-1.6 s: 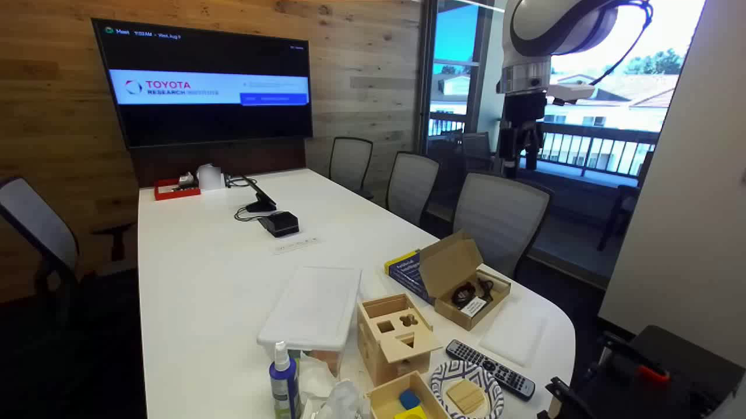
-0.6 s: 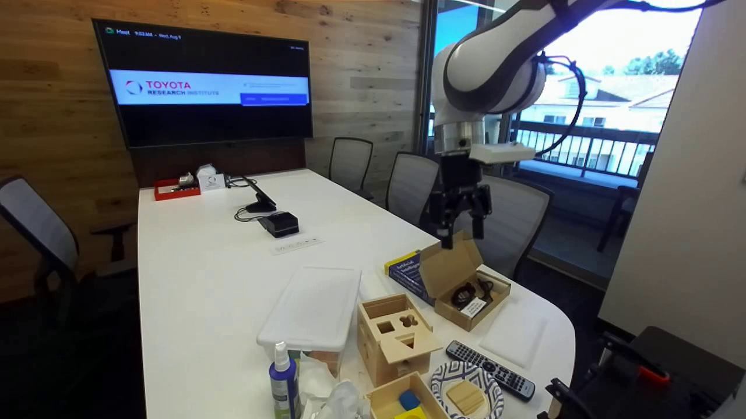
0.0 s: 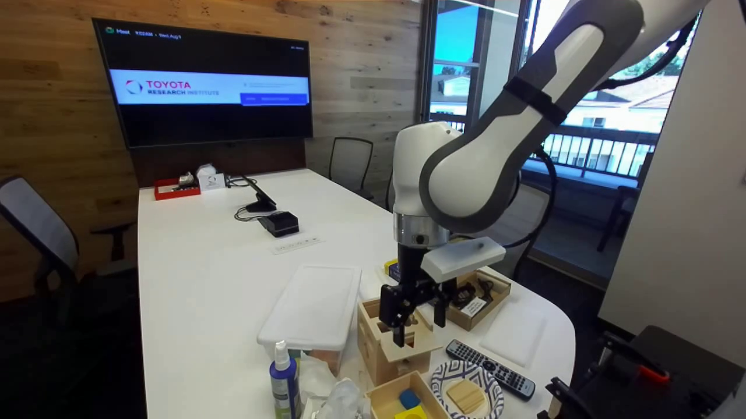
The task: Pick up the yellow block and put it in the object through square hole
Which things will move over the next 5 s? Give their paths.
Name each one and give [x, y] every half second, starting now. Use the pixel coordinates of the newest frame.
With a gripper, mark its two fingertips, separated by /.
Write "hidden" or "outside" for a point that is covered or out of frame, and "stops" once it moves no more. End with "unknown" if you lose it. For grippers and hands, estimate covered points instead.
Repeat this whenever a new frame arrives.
gripper: [436, 323]/[399, 341] [437, 355]/[398, 369] [437, 372]/[396, 383] [434, 394]/[392, 405] [430, 416]/outside [430, 414]/outside [431, 418]/outside outside outside outside outside

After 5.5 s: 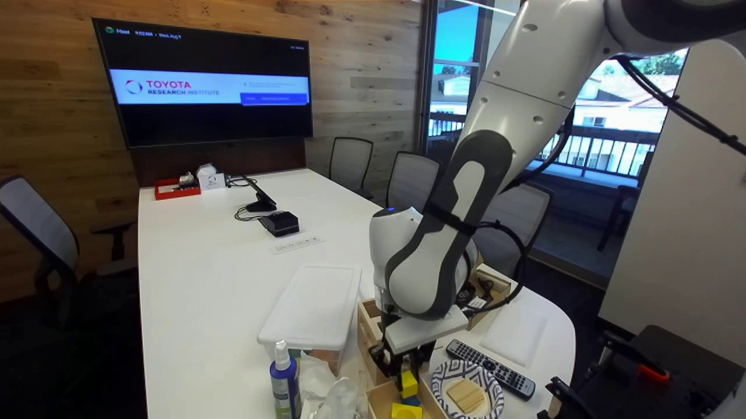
yellow block: [408, 383] [407, 347] [406, 317] [400, 313] [393, 309] [385, 310] stops
gripper: [413, 381]/[399, 386] [414, 334]/[402, 340] [410, 315]/[399, 321] [405, 307]/[394, 313] [397, 307]/[386, 312] [389, 307]/[378, 312] stops

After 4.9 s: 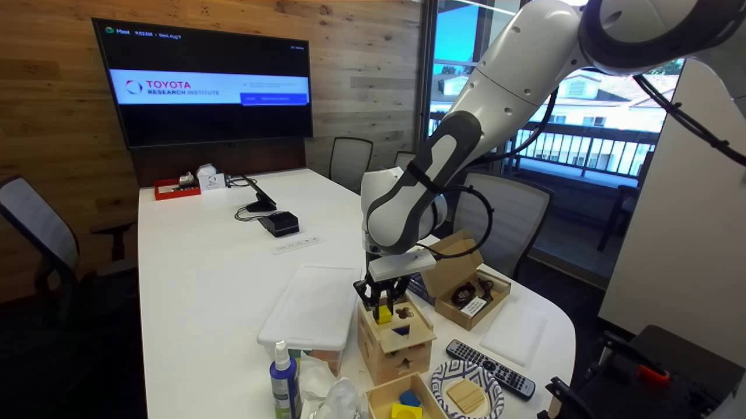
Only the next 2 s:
gripper: [388, 313]/[376, 316] [392, 308]/[369, 315] [393, 302]/[360, 311] [392, 283]/[359, 291] [400, 266]/[366, 273]

